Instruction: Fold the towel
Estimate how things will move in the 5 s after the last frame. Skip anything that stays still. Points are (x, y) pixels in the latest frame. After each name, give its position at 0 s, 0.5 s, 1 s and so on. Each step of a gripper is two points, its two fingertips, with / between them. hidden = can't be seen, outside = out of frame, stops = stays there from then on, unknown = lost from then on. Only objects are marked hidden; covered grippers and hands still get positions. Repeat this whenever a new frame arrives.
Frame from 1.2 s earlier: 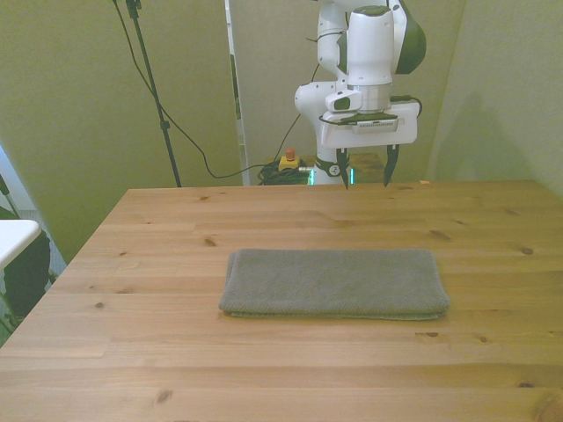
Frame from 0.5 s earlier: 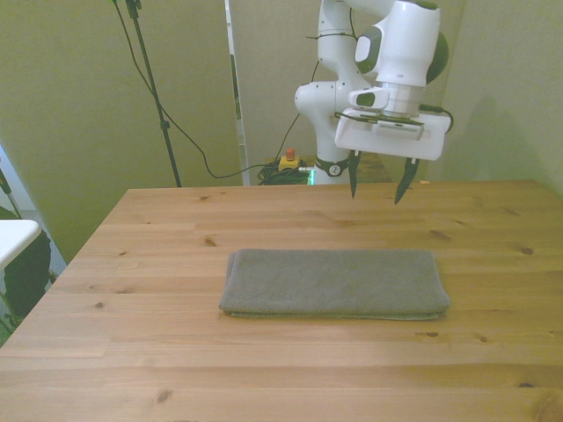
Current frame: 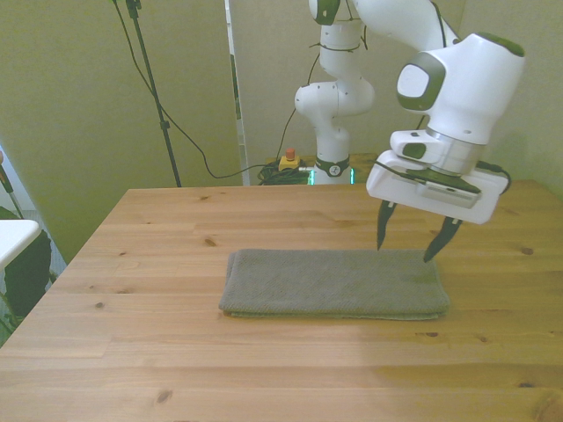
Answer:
gray towel: (333, 284) (333, 284) (333, 284) (333, 284) (333, 284) (333, 284) (333, 284) (329, 284) (315, 282) (293, 276) (281, 270)
gripper: (381, 246)/(425, 257) (417, 258)/(459, 272) (422, 255)/(458, 270) (409, 265)/(444, 282) (397, 266)/(431, 285) (393, 269)/(428, 288) (397, 275)/(423, 289) (401, 283)/(407, 286) (383, 267)/(383, 267) (326, 247)/(327, 248) (295, 230)/(295, 230)

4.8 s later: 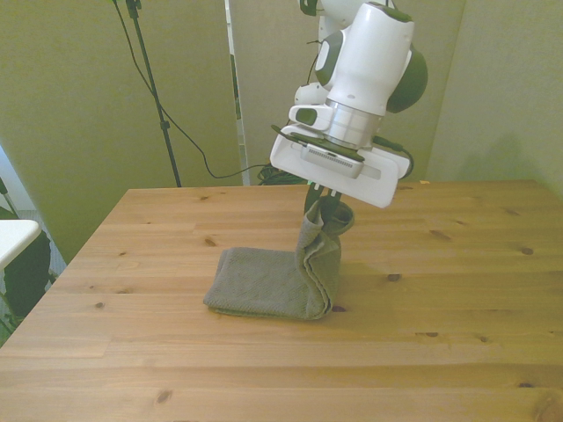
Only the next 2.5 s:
gray towel: (284, 271) (275, 269) (269, 271) (267, 275) stops
gripper: (310, 235)/(310, 235) (284, 231)/(285, 231) (263, 239)/(263, 239) (255, 254)/(262, 255) (243, 241)/(264, 242) (276, 202)/(316, 207)

